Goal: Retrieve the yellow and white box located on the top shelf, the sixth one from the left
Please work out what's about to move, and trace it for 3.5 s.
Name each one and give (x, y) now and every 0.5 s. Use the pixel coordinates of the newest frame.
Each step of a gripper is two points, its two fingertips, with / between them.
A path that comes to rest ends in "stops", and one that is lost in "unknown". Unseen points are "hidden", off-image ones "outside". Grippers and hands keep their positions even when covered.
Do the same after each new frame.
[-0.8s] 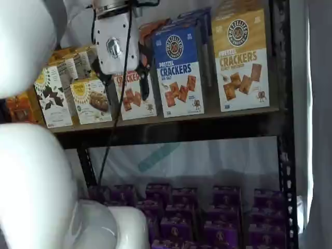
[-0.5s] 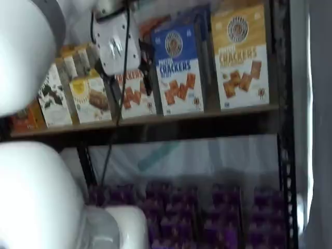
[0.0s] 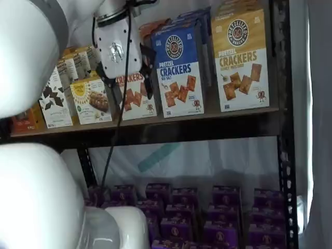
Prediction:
robot gripper: (119, 105)/(150, 99) (125, 116)/(155, 109) (130, 128)/(161, 122) (135, 141)/(166, 136) (140, 151)/(171, 147) (144, 154)/(175, 150) (151, 138)/(181, 133) (159, 118)/(191, 112)

